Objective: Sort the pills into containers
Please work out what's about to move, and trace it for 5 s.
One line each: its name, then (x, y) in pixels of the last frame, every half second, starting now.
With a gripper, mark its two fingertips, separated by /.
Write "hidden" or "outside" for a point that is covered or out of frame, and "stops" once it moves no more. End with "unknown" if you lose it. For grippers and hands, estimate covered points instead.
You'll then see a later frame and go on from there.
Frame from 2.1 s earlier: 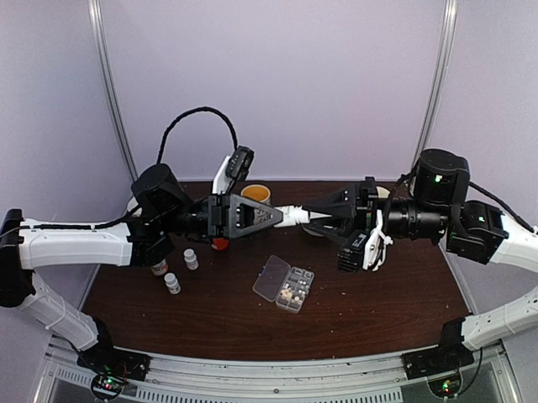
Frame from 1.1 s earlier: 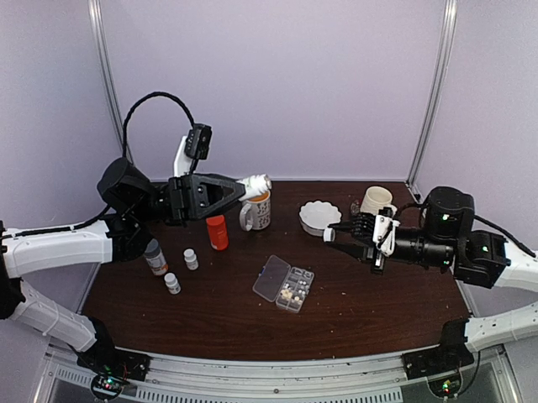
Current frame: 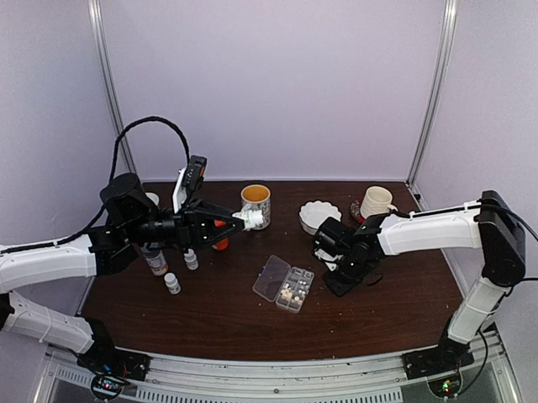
white pill bottle: (247, 220) (252, 233) (259, 243) (267, 256) (274, 267) (280, 268) (280, 271) stops
robot's left gripper: (245, 217)/(243, 223) (248, 231)/(247, 237) (256, 241)/(256, 246) (263, 256)/(265, 260) (271, 266)/(274, 270) (276, 266)/(280, 270) (277, 271)/(281, 275) (279, 272)/(283, 276) stops
robot's right gripper: (334, 290)/(340, 285) (334, 291)/(341, 286) (330, 283)/(344, 276) (332, 262)/(345, 258) (322, 265)/(334, 263) (318, 269)/(328, 267) (314, 285)/(322, 284) (309, 287)/(316, 287) (307, 289)/(314, 290) stops

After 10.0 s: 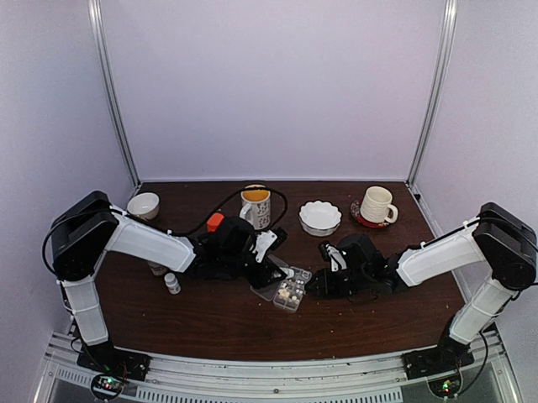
white pill bottle: (282, 272) (284, 271) (284, 274) (283, 274) (282, 274) (281, 274) (281, 274) (288, 268) (282, 254) (262, 223) (234, 208)
robot's left gripper: (279, 272)/(285, 277) (281, 271)/(286, 276) (281, 274)/(286, 279) (280, 273)/(285, 278) (280, 273)/(285, 278) (280, 273)/(285, 277) (277, 274)/(283, 279) (285, 267)/(289, 271) (279, 253)/(281, 257) (264, 222)/(264, 229) (231, 205)/(229, 215)
robot's right gripper: (306, 288)/(313, 288) (306, 287)/(313, 288) (305, 287)/(313, 287) (306, 287)/(313, 287) (306, 287)/(313, 287) (307, 287)/(314, 288) (310, 285)/(319, 285) (321, 275)/(335, 272) (328, 282)/(342, 277) (332, 289)/(344, 284) (331, 290)/(342, 285)

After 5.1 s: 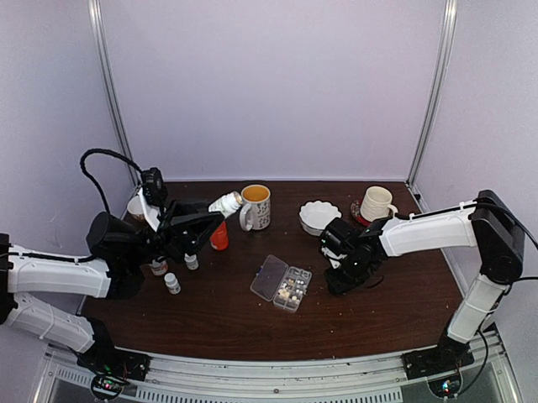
white pill bottle: (225, 206) (190, 197) (155, 189) (159, 191) (165, 194) (197, 199) (222, 198) (231, 199) (236, 203) (237, 202) (239, 200)
white bottle cap: hidden hidden hidden hidden hidden (324, 209) (310, 192) (278, 183) (260, 191) (256, 194) (256, 194)
robot's left gripper: (223, 203)/(221, 213) (175, 188)/(172, 201) (147, 184)/(144, 198) (160, 186)/(159, 200) (162, 188)/(161, 201) (194, 196)/(192, 207) (226, 194)/(221, 203) (232, 198)/(227, 208) (236, 202)/(231, 211) stops
robot's right gripper: (331, 290)/(342, 285) (332, 291)/(342, 286) (332, 289)/(340, 285) (332, 290)/(341, 286) (333, 289)/(340, 285) (324, 238)/(331, 236) (316, 190)/(318, 186) (272, 184)/(275, 177) (259, 194)/(263, 185) (256, 199)/(260, 190) (254, 198)/(258, 188)

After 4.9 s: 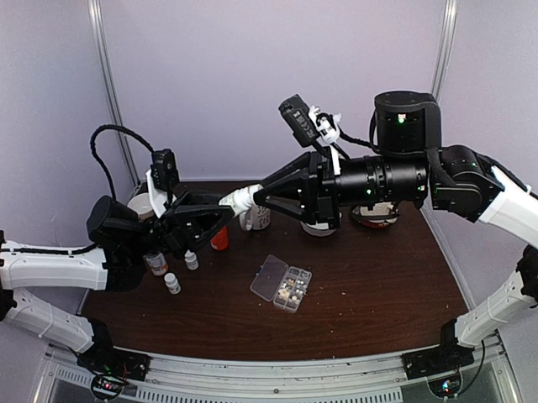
white pill bottle: (239, 201) (241, 200) (254, 204) (261, 206) (266, 212) (262, 215) (244, 203) (239, 194) (243, 186) (226, 167) (225, 165)
white bottle cap: (256, 194) (256, 193) (269, 198) (277, 200) (281, 208) (278, 211) (260, 200) (254, 193) (259, 183) (241, 162) (239, 158)
robot's left gripper: (237, 200)/(232, 210) (240, 200)/(234, 210) (251, 204)/(245, 212) (259, 205)/(251, 211) (265, 212)/(256, 217) (263, 214)/(255, 221) (243, 199)/(239, 212) (234, 188)/(235, 205) (231, 174)/(235, 192) (217, 160)/(222, 177) (216, 159)/(217, 171)
robot's right gripper: (255, 198)/(259, 189) (254, 197)/(258, 188) (265, 205)/(268, 192) (273, 209)/(275, 193) (278, 218)/(278, 201) (276, 220)/(277, 205) (258, 206)/(261, 197) (249, 192)/(254, 194) (232, 171)/(240, 203) (301, 141)/(308, 167) (318, 172)/(328, 135)

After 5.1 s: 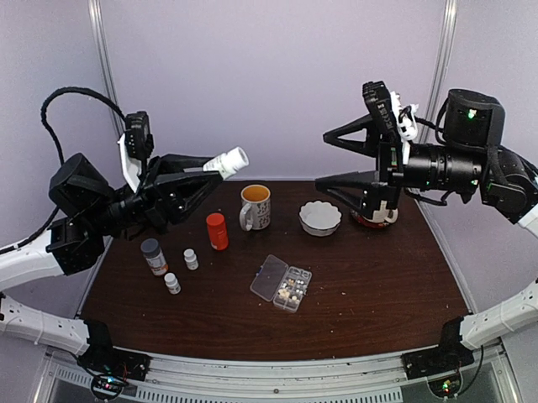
white pill bottle: (225, 165) (245, 205) (249, 216) (249, 217) (249, 218) (250, 219) (250, 218) (252, 220) (255, 209) (259, 198) (262, 187)
white bottle cap: (239, 158) (259, 202) (262, 214) (262, 214) (263, 216) (265, 216) (264, 216) (266, 218) (269, 207) (272, 196) (276, 185)
robot's left gripper: (220, 164)/(219, 174) (241, 205)/(236, 211) (245, 214)/(240, 221) (245, 215)/(239, 221) (246, 216)/(240, 222) (247, 217)/(241, 223) (247, 217)/(241, 223) (248, 217)/(244, 225) (247, 204)/(246, 221) (252, 198)/(254, 215) (256, 179)/(258, 193)
robot's right gripper: (316, 185)/(325, 138) (296, 206)/(297, 152) (276, 228)/(273, 185) (273, 230)/(269, 195) (267, 230)/(264, 204) (266, 233)/(263, 201) (265, 226)/(263, 206) (266, 230)/(265, 211) (263, 224)/(266, 210) (265, 215)/(269, 213) (268, 198)/(269, 204)

